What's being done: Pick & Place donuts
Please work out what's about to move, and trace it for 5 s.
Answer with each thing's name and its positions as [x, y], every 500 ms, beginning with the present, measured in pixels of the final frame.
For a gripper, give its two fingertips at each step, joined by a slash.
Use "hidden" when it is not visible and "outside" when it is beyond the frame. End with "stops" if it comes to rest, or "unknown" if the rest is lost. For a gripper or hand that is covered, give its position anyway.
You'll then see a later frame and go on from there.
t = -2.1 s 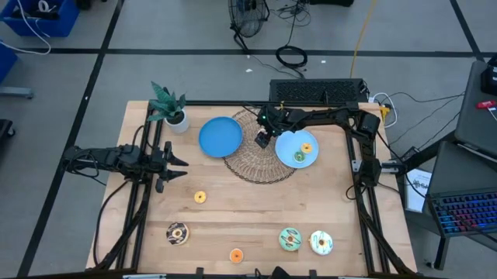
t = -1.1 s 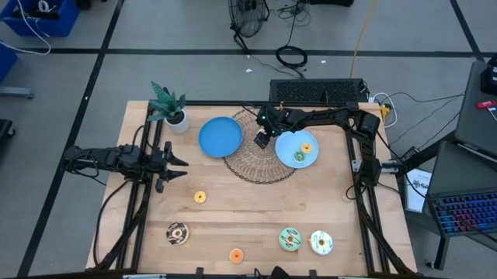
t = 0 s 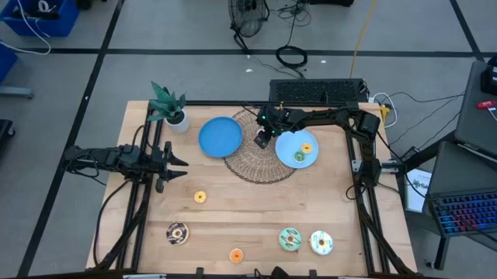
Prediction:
small white donut: [262, 132] [262, 129] [263, 132] [264, 134] [271, 134] [280, 135] [297, 137] [309, 138] [305, 136] [297, 139] [298, 141]
robot's right gripper: [260, 135]/[264, 130] [259, 132]/[263, 128] [261, 134]/[265, 129] [263, 136]/[267, 130] [269, 140]/[273, 134] [279, 140]/[283, 134] [296, 145]/[300, 139] [308, 139]/[313, 134] [300, 137]/[304, 132] [294, 140]/[298, 135] [293, 140]/[297, 136]

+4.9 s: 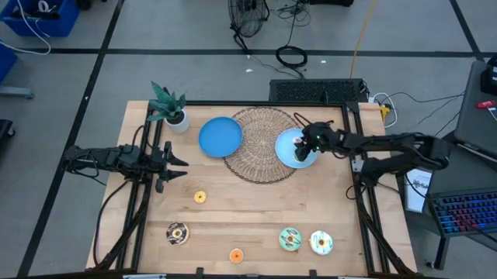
robot's right gripper: [294, 142]/[298, 137] [299, 141]/[303, 136] [298, 140]/[303, 136] [297, 138]/[305, 131] [288, 140]/[294, 135] [289, 162]/[287, 154] [299, 162]/[299, 152] [305, 166]/[306, 155] [309, 179]/[305, 171] [311, 191]/[305, 181] [316, 199]/[309, 190]

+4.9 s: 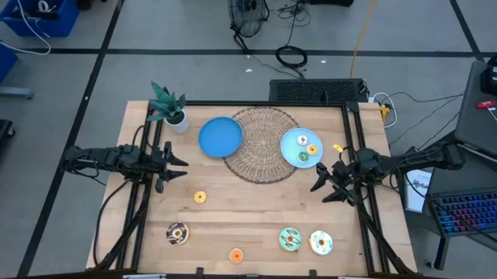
robot's left gripper: [189, 166]/[188, 173] [189, 166]/[188, 173] [189, 166]/[188, 173] [189, 166]/[188, 173] [189, 163]/[188, 171] [185, 156]/[184, 164] [191, 144]/[193, 150] [200, 162]/[202, 169] [187, 176]/[192, 182] [195, 185]/[198, 199] [198, 192]/[200, 206]
robot's right gripper: [319, 200]/[310, 191] [307, 179]/[306, 168] [309, 170]/[309, 158] stops

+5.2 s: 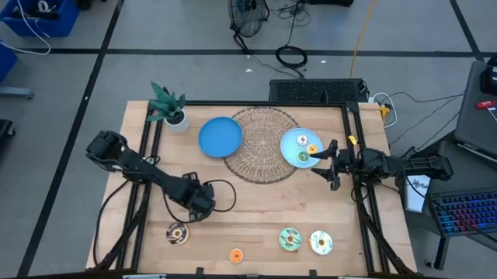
robot's left gripper: [198, 191]/[201, 205] [198, 194]/[200, 208] [199, 193]/[202, 206] [200, 190]/[202, 203] [199, 190]/[202, 203] [200, 193]/[203, 206] [200, 190]/[203, 203] [198, 191]/[202, 204] [199, 191]/[202, 204] [200, 194]/[202, 202] [211, 193]/[212, 199]

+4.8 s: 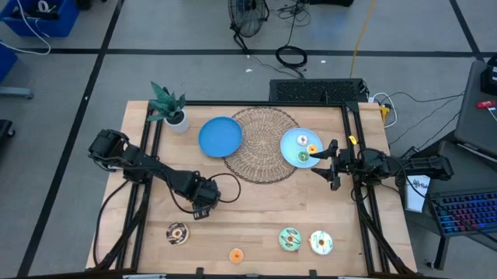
small yellow donut: hidden hidden [266, 145] [275, 144] [285, 142] [295, 141] hidden hidden hidden hidden [295, 144]
robot's left gripper: [202, 195]/[204, 202] [235, 179]/[236, 186] [270, 145]/[272, 153] [277, 127]/[280, 133] [295, 129]/[297, 135] [295, 135]/[297, 141] [292, 137]/[294, 142] [289, 139]/[292, 145] [289, 142]/[291, 147] [289, 142]/[292, 147] [290, 138]/[295, 149]

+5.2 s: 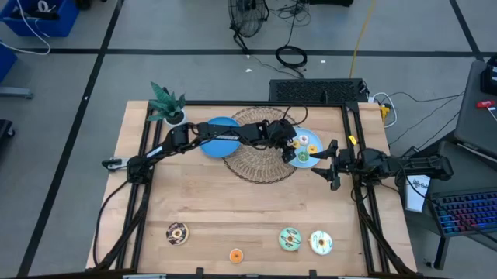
robot's left gripper: [290, 136]/[296, 148] [290, 116]/[296, 129] [271, 102]/[278, 116] [257, 119]/[261, 134] [248, 181]/[241, 198] [247, 218]/[241, 233] [238, 242]/[231, 256] [241, 250]/[234, 263] stops

